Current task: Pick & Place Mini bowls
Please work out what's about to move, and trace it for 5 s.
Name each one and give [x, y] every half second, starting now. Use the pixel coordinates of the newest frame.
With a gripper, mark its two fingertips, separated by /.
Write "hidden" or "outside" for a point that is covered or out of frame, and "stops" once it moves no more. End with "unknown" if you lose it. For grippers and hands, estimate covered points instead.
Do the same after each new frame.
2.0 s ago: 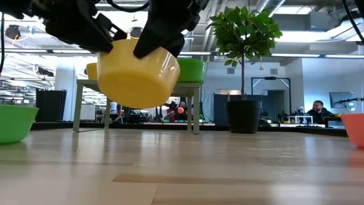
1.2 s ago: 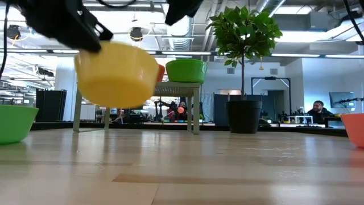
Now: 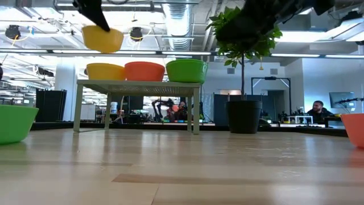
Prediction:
yellow mini bowl: [103, 39] [107, 56] [107, 67] stops
green mini bowl: [14, 124] [14, 124] [14, 124] [14, 124] [14, 124] [14, 124] [14, 124] [19, 124] [41, 108] [77, 86] [82, 89]
robot's left gripper: [108, 29]/[108, 29] [114, 50]/[114, 50] [117, 57]/[117, 57] [119, 45]/[120, 44] [92, 33]/[88, 26] [39, 97]/[34, 94] [34, 106]/[29, 104] [19, 119]/[15, 119] [50, 107]/[50, 107] [78, 93]/[78, 93] [83, 95]/[83, 95]
robot's right gripper: [217, 33]/[216, 36] [215, 31]/[214, 34] [214, 30]/[213, 33] [214, 31]/[213, 33] [214, 30]/[213, 33] [213, 26]/[212, 30] [212, 25]/[212, 29] [212, 25]/[212, 29] [194, 20]/[193, 23] [133, 25]/[131, 28] [87, 62]/[87, 62]

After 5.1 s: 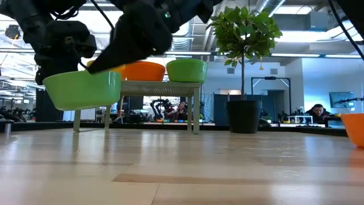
green mini bowl: [83, 90] [90, 91] [120, 107] [156, 83] [186, 39] [188, 53] [187, 64] [187, 67] stops
robot's left gripper: [82, 96]/[83, 95] [86, 93]/[87, 93] [95, 88]/[97, 83] [96, 87]/[98, 83] [94, 87]/[96, 82] [95, 86]/[97, 81] [96, 86]/[97, 81] [96, 86]/[98, 81] [77, 47]/[71, 34] outside outside
robot's right gripper: [88, 66]/[88, 66] [104, 82]/[103, 81] [111, 88]/[111, 88] [150, 69]/[149, 69] [182, 14]/[182, 14] [180, 51]/[180, 51] [178, 52]/[179, 52] [177, 43]/[179, 44] [178, 7]/[178, 10] [169, 33]/[168, 39] [156, 29]/[156, 35]

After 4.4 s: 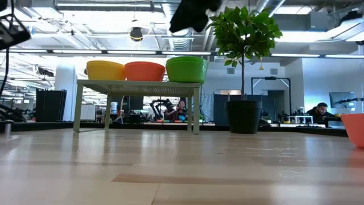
orange mini bowl: hidden hidden hidden hidden hidden [59, 21] [144, 14] [144, 50] [146, 61] [146, 66] [146, 68]
robot's left gripper: outside outside outside outside outside [68, 41]/[68, 41] [138, 17]/[138, 17] [132, 51]/[133, 51] [132, 61]/[133, 61] [134, 65]/[135, 65] [133, 63]/[136, 61]
robot's right gripper: [171, 24]/[170, 30] [157, 30]/[157, 36] [151, 22]/[151, 29] [151, 23]/[151, 30] [160, 27]/[160, 33] [221, 70]/[217, 74] [225, 46]/[221, 50] [223, 52]/[220, 56] stops

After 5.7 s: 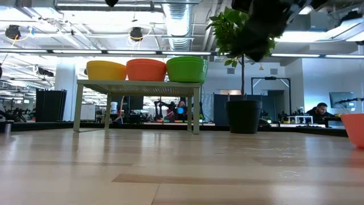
orange mini bowl: [355, 130] [355, 130] [355, 130] [355, 130] [354, 130] [348, 129] [274, 78] [182, 24] [153, 34] [152, 45] [147, 65]
robot's left gripper: outside [129, 12]/[124, 5] [133, 15]/[130, 9] [133, 15]/[130, 9] [133, 15]/[130, 9] [134, 14]/[130, 8] [127, 4]/outside [123, 23]/[122, 17] [109, 20]/[106, 14] stops
robot's right gripper: [232, 45]/[230, 53] [323, 87]/[326, 92] [357, 92]/outside [352, 107]/[362, 110] [355, 121]/outside [355, 125]/[356, 125] [261, 55]/[261, 55] [177, 5]/[177, 5] [150, 22]/[150, 22] [153, 45]/[153, 45] [150, 58]/[150, 58]

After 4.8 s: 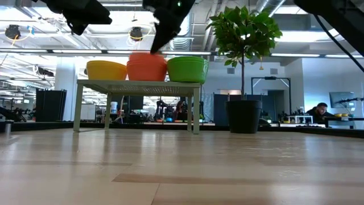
yellow mini bowl: hidden hidden hidden hidden hidden hidden hidden hidden [345, 117] [248, 100] [190, 84]
robot's left gripper: [111, 21]/[108, 16] [111, 21]/[108, 16] [111, 21]/[108, 16] [111, 20]/[109, 14] [112, 21]/[110, 15] [112, 20]/[111, 13] [113, 19]/[111, 13] [113, 19]/[111, 13] [113, 18]/[111, 12] [101, 2]/outside [134, 25]/[130, 17]
robot's right gripper: [152, 51]/[152, 51] [151, 52]/[152, 51] outside outside outside/[355, 12] outside outside outside outside [229, 80]/[229, 81] [178, 62]/[178, 62]

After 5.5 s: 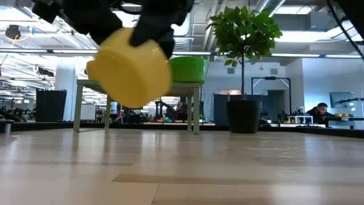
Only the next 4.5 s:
yellow mini bowl: [133, 68] [131, 68] [127, 69] [123, 62] [121, 37] [108, 30] [109, 50] [104, 63] [104, 66] [106, 67]
robot's left gripper: [126, 36]/[119, 27] [118, 51]/[109, 43] [109, 49]/[108, 48] [100, 43]/[100, 42] [117, 15]/[116, 14] [108, 15]/[108, 15] [115, 44]/[115, 44] [111, 56]/[111, 56] [113, 59]/[113, 59] [115, 62]/[116, 61]
robot's right gripper: [134, 45]/[134, 45] [134, 44]/[134, 45] [126, 39]/[126, 41] [179, 4]/[177, 11] [228, 30]/[224, 35] [217, 31]/[215, 34] [213, 37]/[212, 39] stops

